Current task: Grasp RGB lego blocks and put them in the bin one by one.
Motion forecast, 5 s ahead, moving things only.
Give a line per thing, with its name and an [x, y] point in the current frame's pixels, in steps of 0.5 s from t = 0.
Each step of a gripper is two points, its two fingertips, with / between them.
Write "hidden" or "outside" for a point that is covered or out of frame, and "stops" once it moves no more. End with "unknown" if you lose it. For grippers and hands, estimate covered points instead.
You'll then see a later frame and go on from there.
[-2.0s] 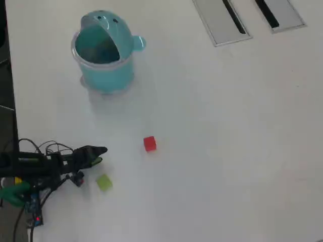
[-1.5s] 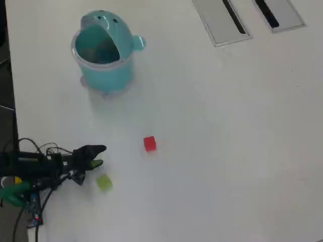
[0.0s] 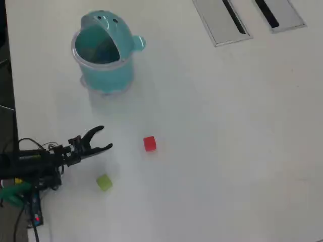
red block: [150, 144] [150, 144] [150, 144] [150, 144] [150, 144] [151, 144] [145, 138] [124, 118] [103, 99] [83, 79] [89, 67]
gripper: [107, 128]/[111, 140] [127, 132]/[131, 143] [139, 134]/[143, 145] [148, 138]/[152, 148] [149, 138]/[152, 148] [151, 138]/[154, 145] [145, 132]/[148, 139] [128, 114]/[131, 121] [104, 102]/[110, 109] [80, 76]/[88, 80] [82, 64]/[90, 65]

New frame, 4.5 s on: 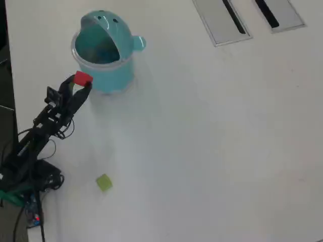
red block: [83, 79] [89, 67] [95, 54] [93, 49] [104, 61] [107, 64] stops
gripper: [80, 76]/[88, 80] [82, 64]/[90, 65] [91, 51]/[98, 52] [92, 47]/[99, 48] [85, 48]/[95, 48] [89, 58]/[99, 59] [92, 83]/[101, 86] [104, 117]/[111, 124] [106, 138]/[111, 148] [106, 151]/[110, 160] [102, 162]/[107, 171]

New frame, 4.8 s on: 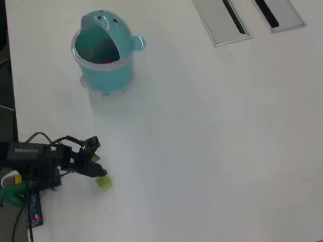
green block: [104, 183] [104, 183] [105, 183] [106, 181] [109, 165] [111, 132] [99, 101] [86, 67] [93, 60] [105, 60] [114, 60]
gripper: [103, 160]/[107, 169] [101, 170]/[106, 178] [104, 174]/[108, 183] [106, 179]/[108, 186] [109, 164]/[112, 170] [111, 128]/[114, 135] [104, 106]/[109, 113] [79, 61]/[87, 64] [87, 47]/[95, 49] [84, 43]/[94, 44] [90, 54]/[99, 55]

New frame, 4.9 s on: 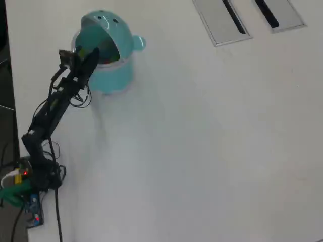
gripper: [86, 47]/[95, 49] [102, 76]/[111, 81] [112, 110]/[117, 118] [120, 131]/[122, 141] [123, 153]/[121, 166] [121, 169]/[116, 183] [112, 192]/[102, 206] [102, 209]/[90, 220] [91, 221]/[77, 231] [79, 241]/outside outside

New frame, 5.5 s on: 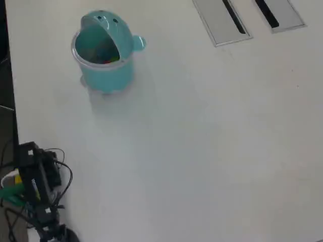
blue block: hidden hidden hidden [93, 238] [103, 204] [119, 152] [98, 98] [84, 58] [85, 40] hidden hidden
gripper: outside outside outside [103, 236]/outside [111, 198]/[104, 207] [123, 146]/[122, 157] [90, 86]/[95, 87] [84, 57]/[91, 57] [80, 37]/[87, 37] [88, 38]/[95, 38] [83, 42]/[95, 43]

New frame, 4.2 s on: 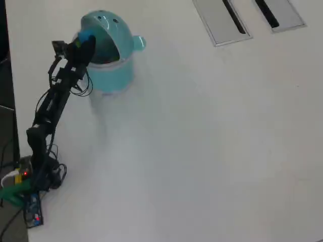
red block: [107, 64] [105, 63] [103, 62] stops
gripper: [84, 34]/[91, 34] [86, 41]/[96, 41] [81, 41]/[93, 43] [87, 60]/[99, 64] [93, 79]/[104, 88] [91, 95]/[102, 106] [93, 110]/[101, 121] [93, 120]/[100, 131] [99, 128]/[103, 138] [104, 140]/[103, 151] [105, 148]/[101, 157]

